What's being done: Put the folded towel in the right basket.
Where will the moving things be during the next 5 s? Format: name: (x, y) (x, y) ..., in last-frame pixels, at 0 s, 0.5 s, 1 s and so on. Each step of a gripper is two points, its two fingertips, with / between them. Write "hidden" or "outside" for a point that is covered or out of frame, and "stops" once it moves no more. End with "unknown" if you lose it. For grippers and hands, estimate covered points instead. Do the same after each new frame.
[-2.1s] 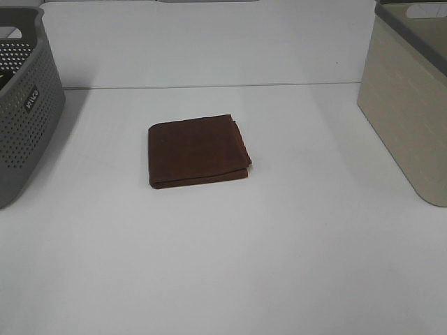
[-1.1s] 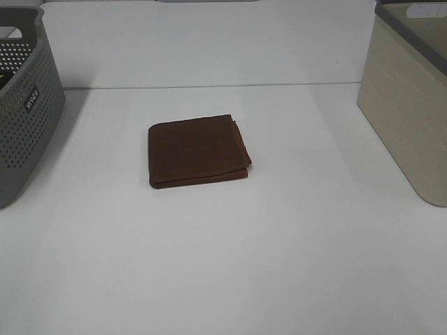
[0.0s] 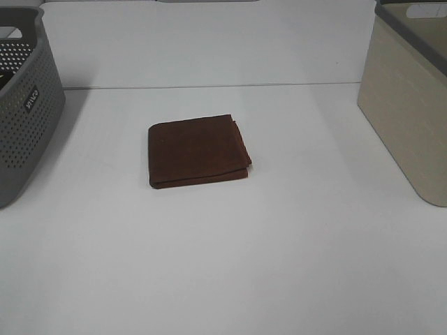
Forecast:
black robot gripper: outside outside outside outside outside (395, 25)/(446, 31) (305, 53)/(346, 58) (258, 94)/(293, 101) (233, 135)/(263, 145) (226, 145)/(251, 154) (221, 151)/(233, 150)

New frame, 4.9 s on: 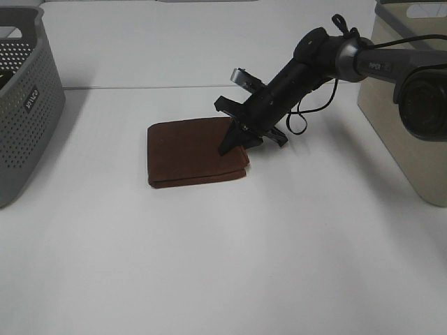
folded brown towel: (197, 151) (221, 114) (297, 43) (389, 16) (441, 24) hidden hidden hidden hidden hidden hidden
black robot gripper: (221, 154)/(233, 153) (235, 105)/(243, 105) (255, 47)/(262, 47) outside outside outside (409, 8)/(446, 8) outside outside outside outside

